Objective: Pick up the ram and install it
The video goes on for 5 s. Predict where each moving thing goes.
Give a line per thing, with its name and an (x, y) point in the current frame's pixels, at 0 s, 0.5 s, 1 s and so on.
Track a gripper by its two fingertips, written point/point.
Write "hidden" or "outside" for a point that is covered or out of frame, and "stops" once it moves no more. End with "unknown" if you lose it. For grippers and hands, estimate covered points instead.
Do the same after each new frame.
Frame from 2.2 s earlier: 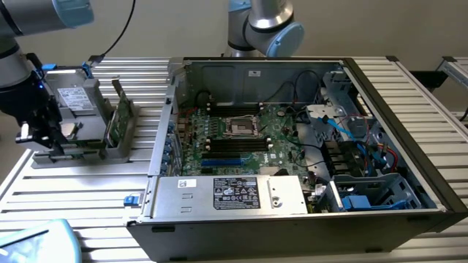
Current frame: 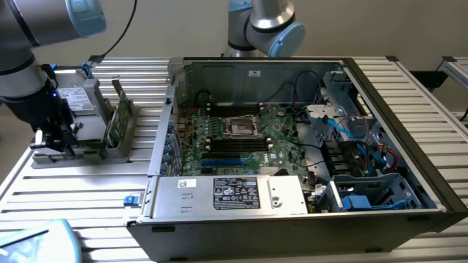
gripper: (71, 144)/(68, 155) (72, 146)/(69, 156) (73, 148)/(70, 158) (75, 149)/(72, 159) (76, 149)/(72, 160) (76, 149)/(72, 160) (77, 149)/(73, 160) (77, 149)/(73, 160) (77, 150)/(73, 160) (75, 154)/(74, 156) (75, 154)/(74, 155)

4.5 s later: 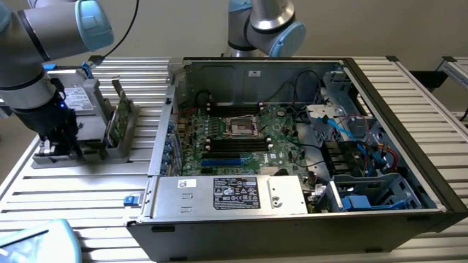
green RAM stick: (67, 155) (67, 155) (67, 155) (67, 155) (67, 155) (67, 154) (66, 154) (66, 152) (63, 149) (60, 145) (57, 141)
gripper: (75, 154)/(74, 156) (75, 154)/(74, 155) (75, 154)/(74, 155) (75, 154)/(74, 155) (75, 154)/(74, 155) (75, 154)/(74, 155) (74, 153)/(73, 154) (73, 152)/(72, 153) (71, 149)/(71, 151) (68, 146)/(68, 147) (66, 142)/(65, 144)

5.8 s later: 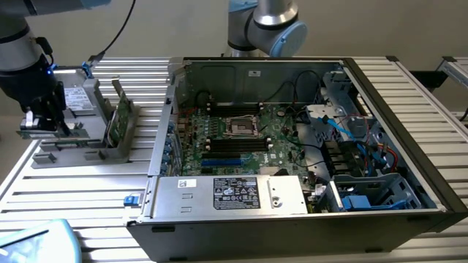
green RAM stick: (53, 134) (56, 127) (59, 119) (62, 111) (66, 103) (72, 99) (79, 94) (86, 89) (97, 86) (108, 83) (119, 80)
gripper: (62, 133)/(62, 134) (63, 125)/(63, 127) (67, 118)/(66, 119) (71, 109)/(71, 110) (76, 101)/(75, 103) (81, 94)/(81, 95) (89, 90)/(89, 92) (100, 88)/(99, 89) (111, 84)/(111, 86) (122, 81)/(122, 83) (133, 79)/(133, 80)

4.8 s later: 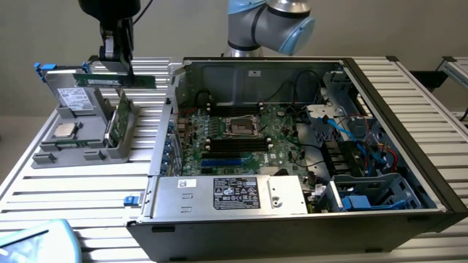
green RAM stick: (114, 81) (127, 79) (139, 78) (151, 77) (164, 77) (177, 77) (189, 77) (201, 78) (213, 80) (222, 84) (229, 87)
gripper: (128, 80)/(128, 81) (140, 78)/(140, 79) (153, 77)/(153, 78) (164, 76)/(164, 77) (175, 76)/(175, 77) (186, 76)/(186, 77) (200, 76)/(200, 77) (213, 77)/(213, 78) (224, 79)/(224, 81) (234, 83)/(234, 84) (241, 87)/(241, 88)

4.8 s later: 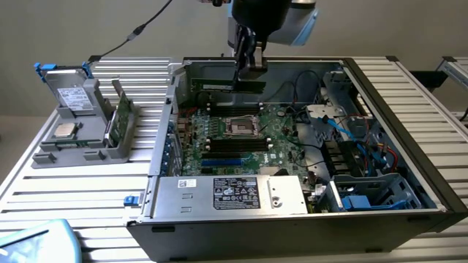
green RAM stick: (228, 86) (231, 89) (235, 92) (238, 94) (241, 97) (242, 99) (243, 100) (242, 102) (241, 103) (242, 106) (243, 109)
gripper: (239, 85)/(239, 86) (243, 89)/(244, 90) (245, 92)/(245, 93) (248, 94)/(248, 95) (251, 96)/(251, 97) (252, 97)/(253, 99) (252, 99)/(253, 101) (251, 99)/(252, 101) (251, 101)/(251, 102) (251, 105)/(251, 106) (252, 107)/(253, 109)

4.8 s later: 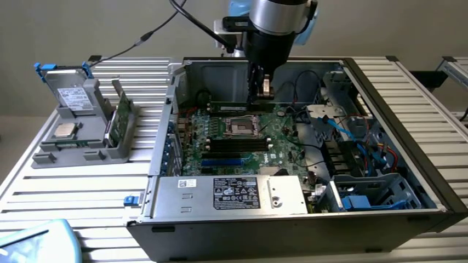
green RAM stick: (242, 108) (243, 109) (244, 110) (244, 110) (244, 111) (243, 113) (242, 115) (241, 119) (241, 122) (241, 126) (241, 129)
gripper: (252, 106)/(252, 108) (254, 108)/(254, 109) (254, 108)/(254, 109) (254, 108)/(254, 109) (254, 108)/(254, 110) (253, 111)/(253, 112) (252, 114)/(252, 115) (251, 117)/(251, 119) (250, 120)/(251, 122) (250, 124)/(250, 125) (249, 127)/(249, 128)

